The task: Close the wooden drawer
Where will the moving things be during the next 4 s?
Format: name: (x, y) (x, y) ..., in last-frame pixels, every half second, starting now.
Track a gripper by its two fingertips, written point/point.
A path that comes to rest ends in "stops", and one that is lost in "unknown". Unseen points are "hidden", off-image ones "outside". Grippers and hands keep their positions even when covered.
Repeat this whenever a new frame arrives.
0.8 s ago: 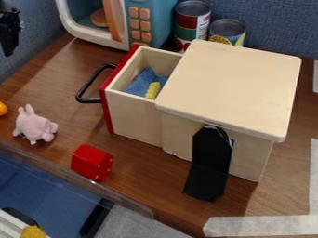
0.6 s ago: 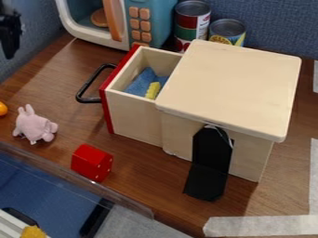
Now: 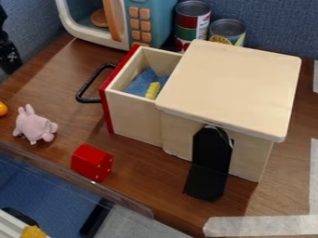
wooden drawer with red front and black handle: (160, 97) (160, 97) (160, 97) (160, 97) (169, 99) (185, 103) (211, 110) (217, 112) (217, 112)
black robot gripper: (10, 74)/(14, 70) (15, 70)/(19, 66) (41, 80)/(45, 76) (68, 89)/(71, 85) (81, 98)/(84, 93) (95, 106)/(98, 101) (120, 108)/(123, 104) (127, 108)/(130, 104) (93, 94)/(96, 91)

